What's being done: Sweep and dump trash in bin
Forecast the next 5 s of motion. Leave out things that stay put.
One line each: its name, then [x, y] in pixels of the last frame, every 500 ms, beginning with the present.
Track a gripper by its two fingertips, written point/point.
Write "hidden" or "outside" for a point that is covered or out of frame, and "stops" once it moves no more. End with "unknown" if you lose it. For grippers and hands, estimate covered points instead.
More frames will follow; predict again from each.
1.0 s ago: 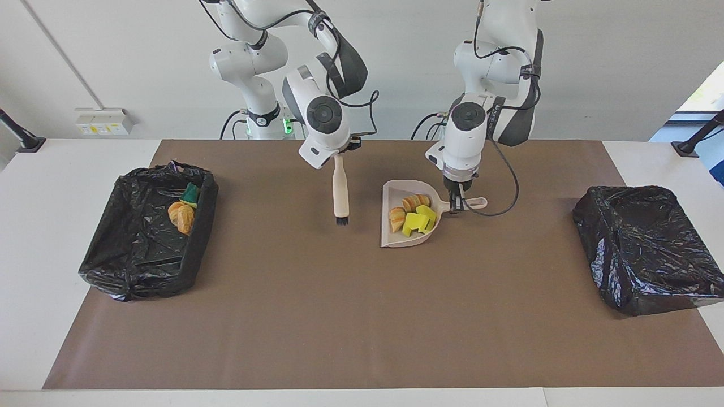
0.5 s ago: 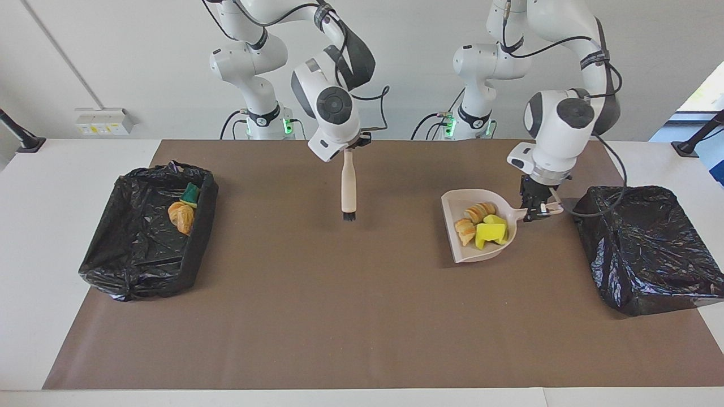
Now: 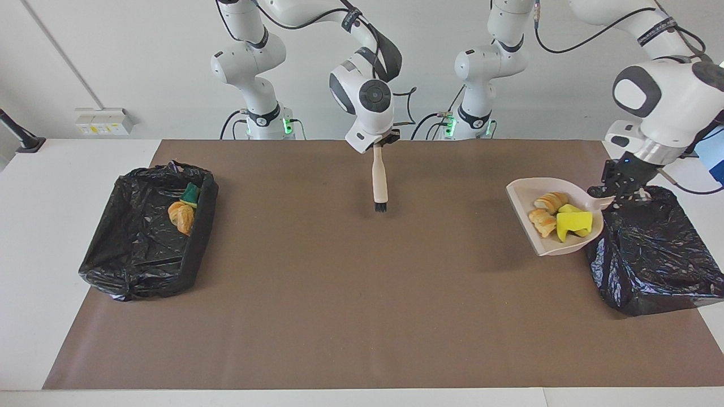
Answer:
pale pink dustpan: [558, 215] [658, 210] [685, 214] [679, 215] [678, 215] [699, 209] [682, 204] [614, 214] [512, 230] [438, 245] [400, 253]
striped croissant: [551, 202] [647, 198] [680, 199] [663, 201] [647, 207] [630, 216] stops
golden pastry piece: [542, 222] [644, 217] [668, 223] [652, 225] [618, 229] stops
notched yellow sponge piece: [574, 223] [681, 216] [704, 223] [686, 228] [645, 241] stops
yellow sponge piece: [576, 217] [679, 213] [706, 213] [690, 215] [667, 231] [669, 235] hidden [669, 235] stops
robot's left gripper: [609, 201]/[615, 209] [711, 191]/[720, 200] outside outside outside outside outside [662, 179]/[671, 189] [555, 188]/[565, 196] [449, 201]/[459, 206] [399, 208]/[410, 210]
robot's right gripper: [373, 145]/[381, 145] [370, 152]/[377, 152] [372, 154]/[379, 153] [372, 152]/[380, 152] [360, 164]/[386, 163] [321, 200]/[351, 201] [254, 222]/[289, 225] [213, 202]/[251, 209] [182, 169]/[222, 178] [149, 144]/[189, 153] [125, 119]/[165, 127]

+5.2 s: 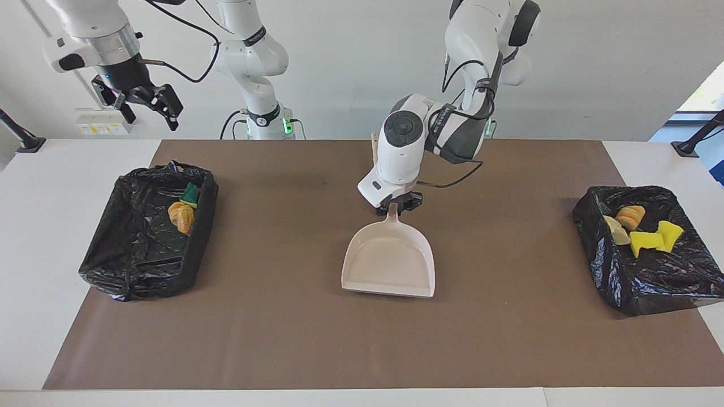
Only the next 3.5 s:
pale pink dustpan: [389, 254] [380, 279] [382, 284] stops
robot's left gripper: [387, 213]/[397, 214] [375, 238]/[386, 239] [372, 245]/[391, 246] [403, 233]/[437, 233] [484, 181]/[520, 184] [540, 132]/[583, 135] [567, 131]/[609, 134] [561, 127]/[602, 129]
robot's right gripper: [133, 121]/[173, 128] [138, 127]/[176, 132] [144, 128]/[182, 133] [146, 129]/[186, 132] [147, 129]/[186, 132] [149, 129]/[188, 132] [151, 130]/[190, 133] [161, 131]/[200, 135]

